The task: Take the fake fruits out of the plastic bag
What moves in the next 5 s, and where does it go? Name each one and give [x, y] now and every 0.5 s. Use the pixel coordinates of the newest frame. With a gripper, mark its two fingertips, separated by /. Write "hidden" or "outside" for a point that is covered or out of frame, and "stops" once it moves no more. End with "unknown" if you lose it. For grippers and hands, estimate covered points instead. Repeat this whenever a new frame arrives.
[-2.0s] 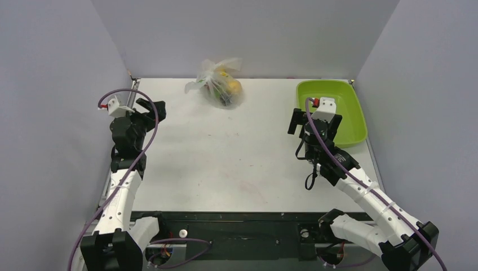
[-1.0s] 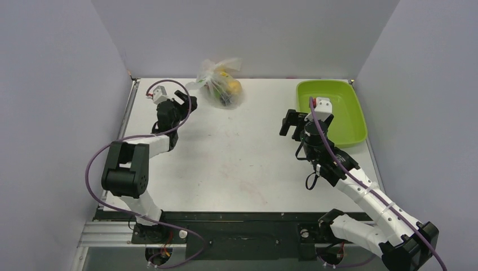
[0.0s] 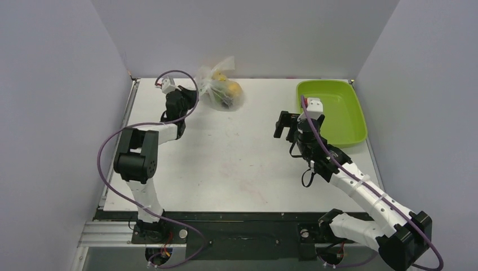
clear plastic bag of fake fruits: [221, 88] [222, 118] [222, 141] [221, 149] [221, 150] [222, 150] [223, 151] [224, 152] [228, 152] stops
robot's left gripper: [196, 92]/[197, 91] [209, 131]/[210, 130] [220, 171]/[221, 171] [207, 173]/[214, 171] [198, 154]/[209, 152] [209, 155]/[216, 155] [216, 159]/[217, 159] [213, 158]/[214, 158] [204, 158]/[205, 157] [201, 160]/[202, 160] [206, 164]/[207, 164]
robot's right gripper: [276, 124]/[301, 125] [249, 148]/[272, 143] [233, 168]/[252, 157] [227, 165]/[237, 155] [222, 166]/[231, 157] [224, 162]/[234, 154] [224, 164]/[233, 155] [227, 159]/[228, 158] [249, 147]/[250, 146] [244, 151]/[250, 147] [229, 166]/[242, 152]

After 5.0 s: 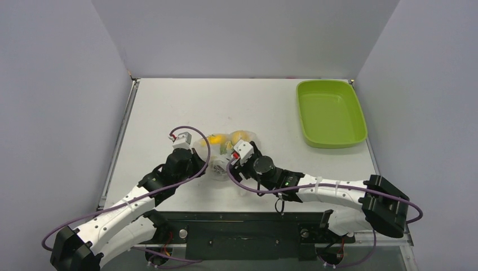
robot's left gripper: [206, 164]/[207, 164] [206, 163]/[207, 163] [199, 161]/[200, 160] [204, 152]/[212, 152] [240, 156]/[248, 167] [236, 160]/[241, 168] [220, 161]/[221, 162] [208, 151]/[210, 151] [207, 159]/[208, 159] [208, 163]/[209, 163] [208, 166]/[209, 166]
robot's right gripper: [229, 166]/[241, 152] [232, 160]/[233, 159] [263, 139]/[265, 139] [257, 141]/[258, 141] [257, 142]/[258, 141] [256, 142]/[258, 141] [256, 142]/[258, 141] [254, 145]/[256, 145] [231, 133]/[247, 127] [224, 137]/[243, 128] [220, 140]/[235, 131]

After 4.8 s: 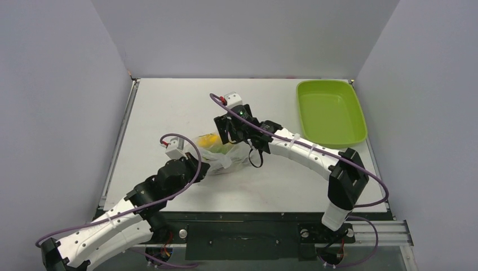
clear plastic bag of fake fruits: [223, 151] [222, 151] [224, 145] [225, 134] [229, 131] [237, 133] [234, 138] stops
robot's left gripper: [208, 164]/[209, 164] [211, 168]/[212, 167] [205, 166]/[206, 166] [190, 153]/[191, 152] [199, 158]/[199, 158] [218, 145]/[225, 148] [243, 155]/[256, 165] [225, 149]/[241, 159] [223, 154]/[238, 164] [222, 158]/[237, 168] [225, 164]/[234, 170]
robot's right gripper: [222, 134]/[240, 126] [224, 136]/[227, 135] [227, 120]/[228, 119] [222, 80]/[224, 80] [221, 79]/[222, 79] [233, 98]/[235, 98] [236, 103]/[238, 103] stops

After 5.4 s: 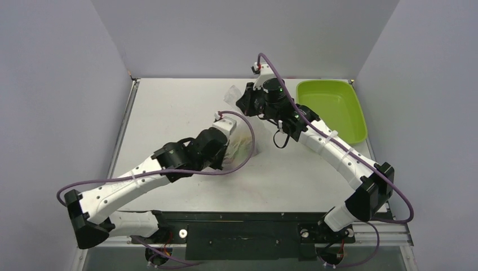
clear plastic bag of fake fruits: [236, 139] [222, 131] [212, 126] [213, 133] [211, 134] [210, 135] [209, 135] [212, 136] [214, 139] [217, 143] [217, 143]
robot's left gripper: [222, 155]/[223, 156] [177, 120]/[179, 120] [198, 142]/[199, 141] [209, 156]/[210, 155] [206, 161]/[207, 160] [204, 162]/[205, 162] [199, 161]/[200, 160] [181, 164]/[182, 163] [186, 171]/[193, 171] [188, 134]/[200, 136] [225, 142]/[235, 145]
robot's right gripper: [237, 103]/[238, 103] [217, 65]/[219, 65] [227, 85]/[232, 87] [262, 113]/[281, 118] [226, 144]/[244, 143] [210, 143]/[227, 145] [207, 143]/[213, 144] [228, 143]/[229, 144] [245, 149]/[246, 149] stops

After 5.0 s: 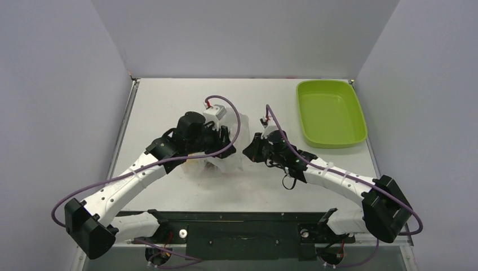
robot's left gripper: [227, 147]/[235, 150] [210, 189]/[214, 189] [209, 159]/[219, 161] [215, 142]/[229, 145] [219, 141]/[228, 143] [196, 119]/[197, 119] [200, 122]/[200, 121] [200, 122]/[200, 121] [198, 123]/[198, 122] [196, 113]/[196, 112] [196, 124]/[198, 121]
robot's right gripper: [243, 151]/[245, 151] [248, 140]/[250, 140] [244, 151]/[246, 151] [244, 150]/[246, 150] [245, 149]/[247, 149] [251, 146]/[252, 146] [246, 131]/[261, 127] [237, 137]/[251, 131] [221, 145]/[222, 144] [207, 183]/[207, 182] [217, 191]/[225, 177]

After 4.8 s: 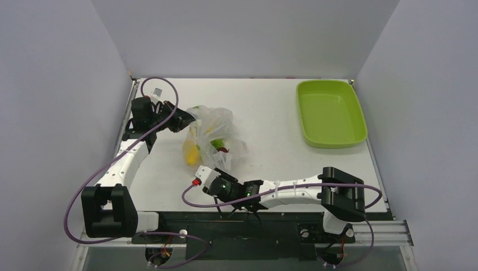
robot's left gripper: [197, 117]/[197, 116] [190, 133]/[196, 129] [192, 161]/[198, 156] [207, 169]/[212, 165] [205, 180]/[206, 180] [209, 186]/[210, 185] [208, 174]/[215, 172] [187, 144]/[199, 142] [181, 137]/[187, 136] [188, 134]/[197, 135] [196, 133]/[207, 134]
robot's right gripper: [217, 187]/[222, 178] [219, 184]/[232, 169] [228, 169]/[242, 157] [229, 138]/[246, 123] [229, 96]/[230, 95] [219, 96]/[231, 94] [236, 117]/[258, 116] [233, 140]/[253, 138] [241, 160]/[243, 160] [242, 159]/[246, 158] [230, 135]/[239, 133]

